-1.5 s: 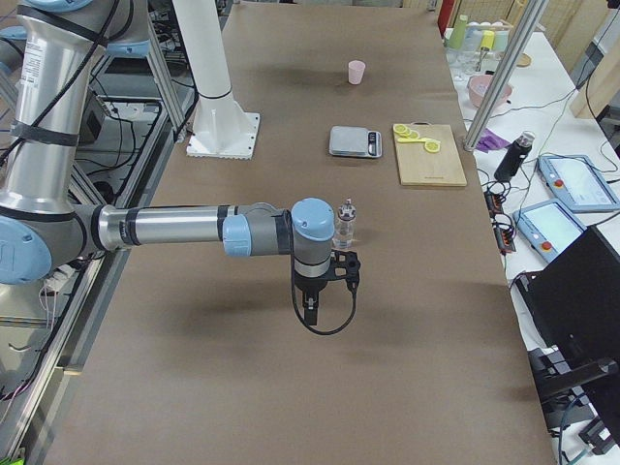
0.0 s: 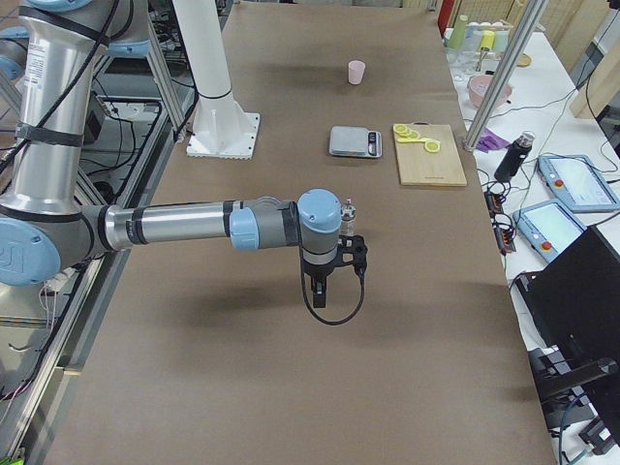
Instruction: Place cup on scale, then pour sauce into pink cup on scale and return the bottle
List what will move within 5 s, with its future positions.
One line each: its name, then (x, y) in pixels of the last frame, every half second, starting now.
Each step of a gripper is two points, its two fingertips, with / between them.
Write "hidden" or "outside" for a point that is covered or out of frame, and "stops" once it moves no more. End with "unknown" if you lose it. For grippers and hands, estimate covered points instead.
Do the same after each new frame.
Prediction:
pink cup: (356, 73) (356, 73) (356, 73) (356, 73) (356, 73) (356, 73) (356, 73) (356, 73) (358, 78) (361, 84) (364, 91)
robot's left gripper: outside/(349, 3) outside/(355, 2) outside/(364, 0) (375, 11)/(369, 16) (368, 41)/(365, 48) (364, 55)/(360, 62) (359, 63)/(357, 68) (358, 66)/(357, 68) (358, 66)/(358, 67) (365, 72)/(365, 72) (365, 84)/(365, 85)
robot's right gripper: (318, 271)/(319, 303) (328, 265)/(331, 297) (334, 264)/(340, 295) stops

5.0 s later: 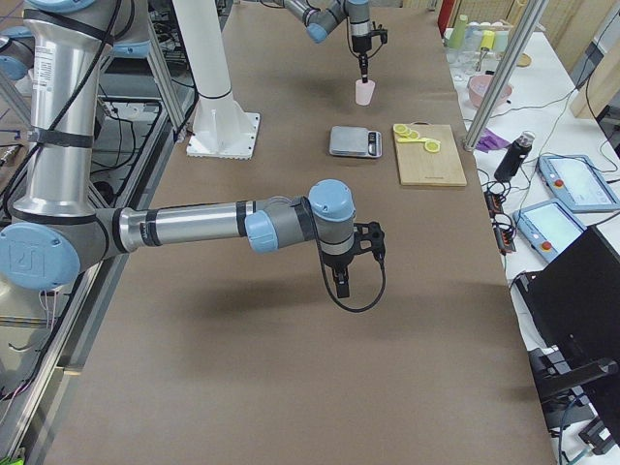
pink cup: (364, 92) (364, 103) (363, 112) (360, 117) (356, 123) (353, 127) stops
robot's left gripper: (364, 85)/(364, 85) (362, 94)/(362, 95) (365, 108)/(365, 108) (365, 112)/(365, 113) (358, 116)/(358, 117) (355, 119)/(355, 119) (354, 120)/(354, 120) (352, 121)/(352, 121) (353, 121)/(352, 122) (355, 109)/(351, 118) (364, 72)/(358, 83)

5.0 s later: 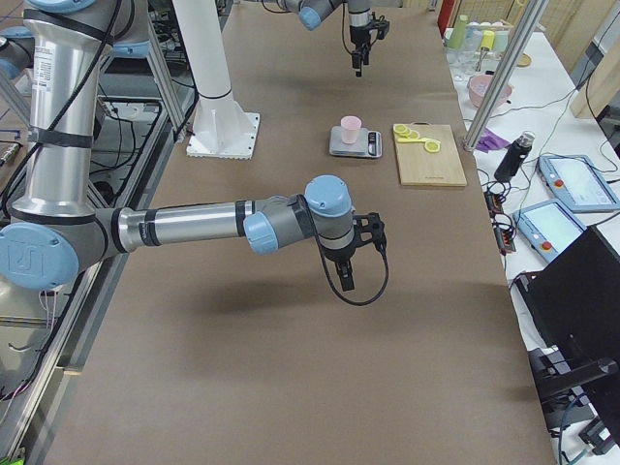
robot's left gripper: (365, 69)/(358, 79) (374, 31)/(365, 41) outside/(369, 2) outside outside stops
robot's right gripper: (341, 255)/(349, 285) (345, 237)/(357, 266) (342, 229)/(358, 256) (331, 241)/(350, 265) (325, 246)/(348, 266) (326, 236)/(349, 254) (331, 229)/(353, 245) (335, 232)/(356, 248) (336, 231)/(356, 247) (332, 225)/(353, 240) (334, 224)/(354, 240)

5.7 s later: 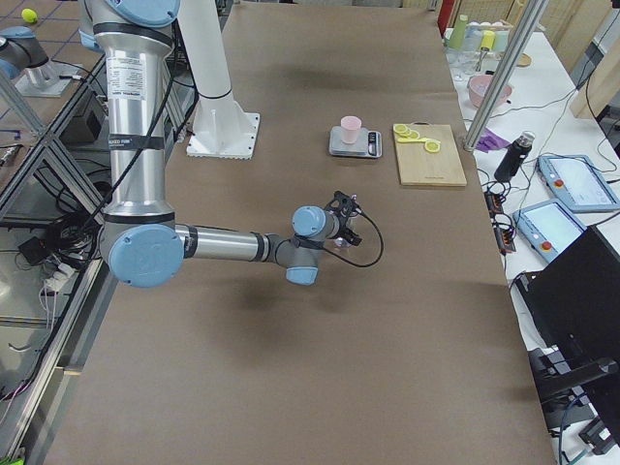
clear glass sauce bottle: (347, 224) (348, 222) (349, 221) (351, 219) (359, 211) (361, 194) (356, 183) (351, 172) (345, 160) (341, 154) (338, 153)
robot's right gripper: (337, 223)/(357, 238) (338, 224)/(353, 235) (340, 221)/(355, 231) (346, 220)/(360, 231) (353, 213)/(367, 224) (355, 196)/(368, 207) (350, 186)/(363, 193) (346, 177)/(360, 181) (340, 166)/(353, 169) (335, 163)/(349, 164) (334, 162)/(347, 162)

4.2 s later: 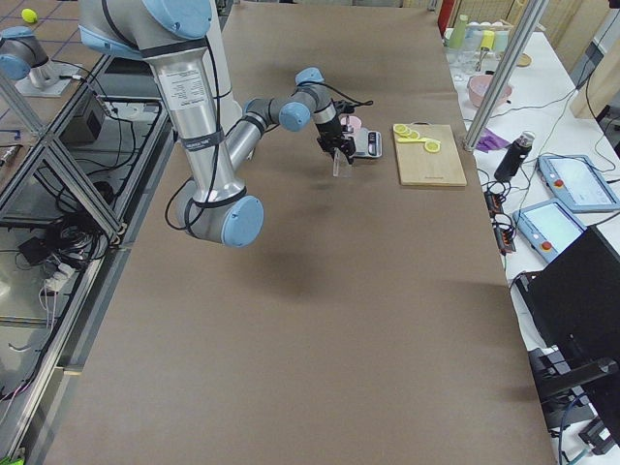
clear glass sauce bottle: (343, 155) (340, 154) (339, 152) (340, 149) (343, 144) (345, 138) (347, 134) stops
robot's right gripper: (338, 163)/(351, 165) (334, 162)/(348, 163) (333, 161)/(347, 159) (336, 158)/(351, 154) (339, 153)/(354, 147) (341, 148)/(356, 142) (343, 143)/(358, 137) (343, 141)/(358, 134) stops

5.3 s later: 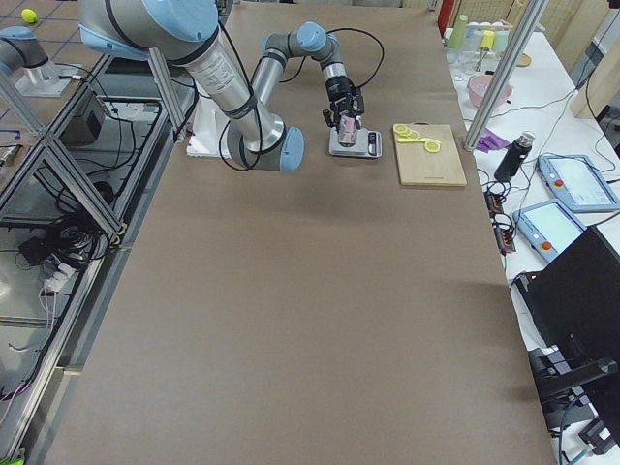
clear glass sauce bottle: (347, 130) (348, 134) (349, 138) (353, 142) (363, 146) (382, 152) (383, 165) (381, 177) (374, 185) (370, 191) (366, 197)
robot's right gripper: (342, 139)/(358, 132) (344, 139)/(360, 133) (346, 146)/(361, 140) (348, 150)/(363, 147) (357, 152)/(372, 152) (375, 157)/(390, 160) (380, 168)/(396, 173) (373, 180)/(390, 185) (366, 188)/(383, 194) (365, 200)/(381, 208) (359, 198)/(373, 207)

